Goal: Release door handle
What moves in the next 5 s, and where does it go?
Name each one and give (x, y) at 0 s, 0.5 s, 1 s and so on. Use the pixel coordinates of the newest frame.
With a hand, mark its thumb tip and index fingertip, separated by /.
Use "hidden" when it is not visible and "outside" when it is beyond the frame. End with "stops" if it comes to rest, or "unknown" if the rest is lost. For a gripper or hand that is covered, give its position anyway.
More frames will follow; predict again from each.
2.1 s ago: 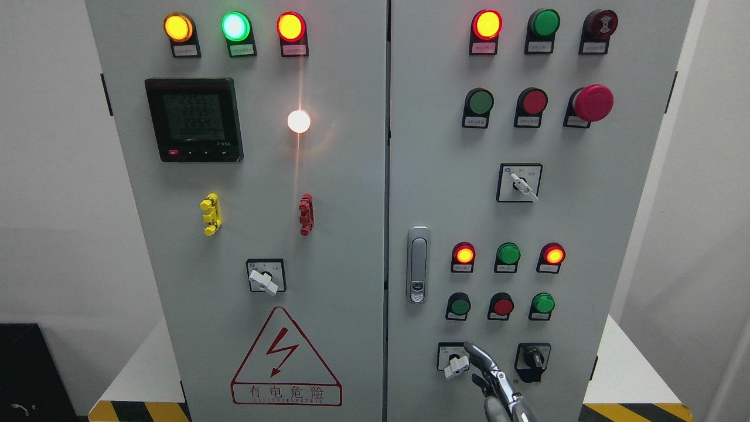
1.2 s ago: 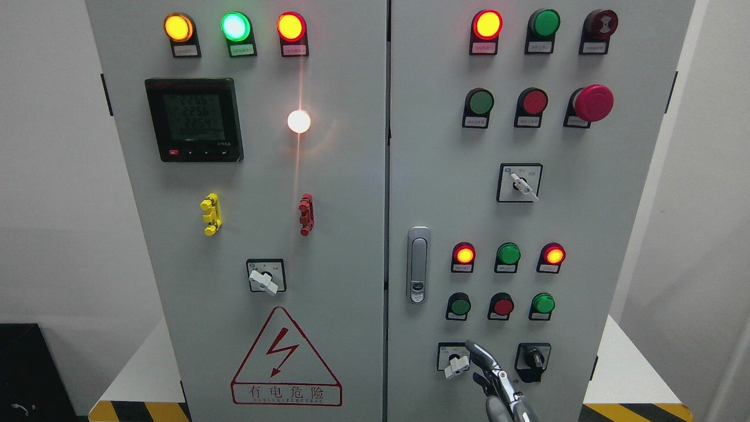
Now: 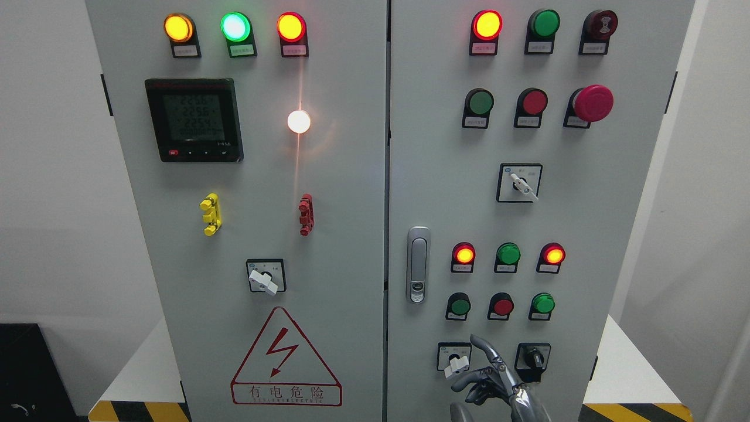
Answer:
robot hand: (455, 404)/(471, 336) (445, 387)/(470, 316) (432, 377)/(458, 305) (420, 373)/(444, 300) (412, 366)/(433, 295) (397, 359)/(416, 288) (390, 354)/(413, 287) (387, 350)/(412, 285) (388, 348)/(413, 285) (391, 347)/(415, 285) (394, 346)/(417, 285)

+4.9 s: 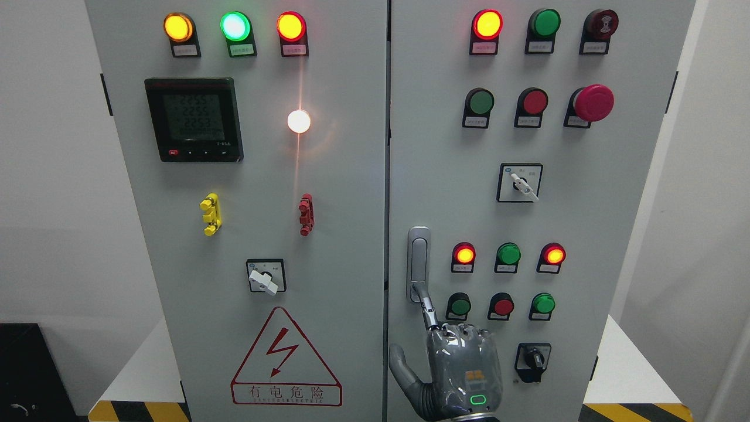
robot hand: (394, 346)/(417, 285) (394, 347)/(417, 285) (395, 348)/(417, 285) (394, 350)/(417, 286) (394, 351)/(417, 287) (394, 353)/(417, 288) (394, 355)/(417, 288) (394, 356)/(417, 289) stops

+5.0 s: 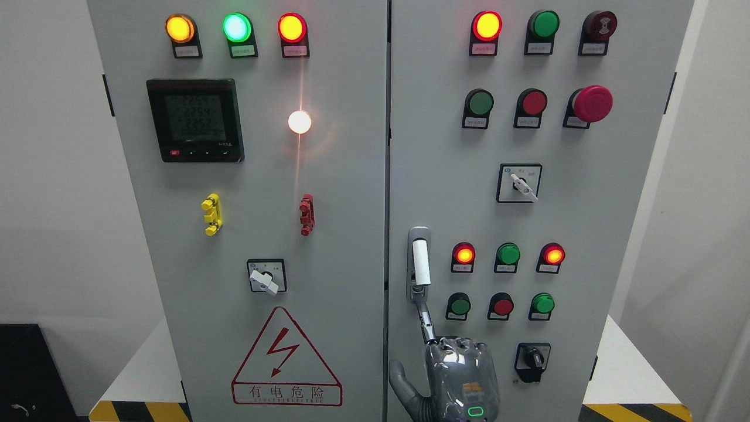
robot hand: (394, 361)/(417, 295) (394, 359)/(418, 295) (394, 358)/(418, 294) (394, 356)/(419, 292) (396, 351)/(419, 288) (397, 350)/(423, 301) (398, 350)/(426, 319) (398, 349)/(430, 337) (395, 342)/(432, 332) (393, 330)/(432, 319) (394, 317)/(434, 306)

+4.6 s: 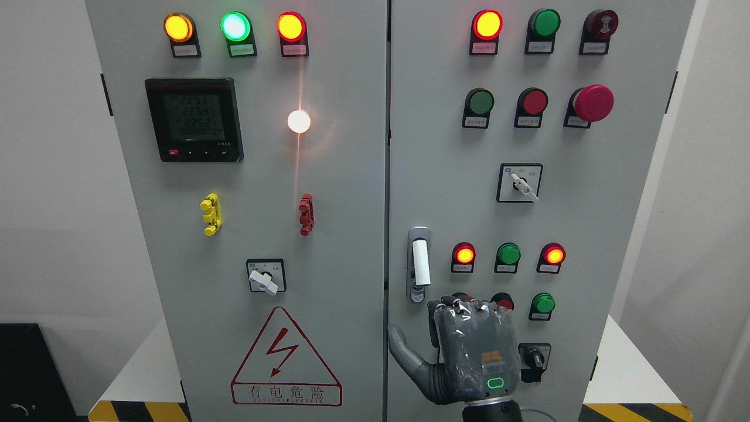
robot hand: (393, 327)/(432, 315) (394, 314)/(434, 303) (396, 301)/(436, 291) (397, 295)/(435, 285) (397, 290)/(436, 279) (400, 285)/(439, 275) (403, 283)/(441, 275) (405, 282)/(443, 273) stops

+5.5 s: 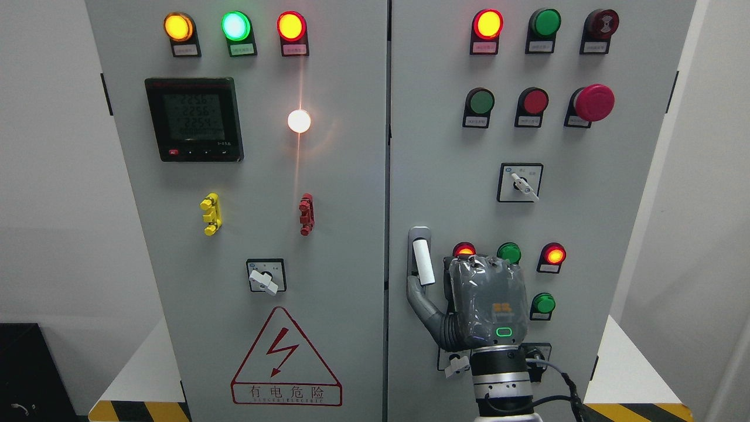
robot hand: (412, 277)/(448, 272) (415, 275)/(450, 271) (417, 275)/(451, 271) (421, 274)/(454, 271) (424, 275)/(456, 271) (427, 276)/(458, 271) (429, 277)/(459, 271) (430, 275)/(460, 271) (432, 273)/(461, 271) (434, 272)/(463, 270) (437, 270)/(465, 270)

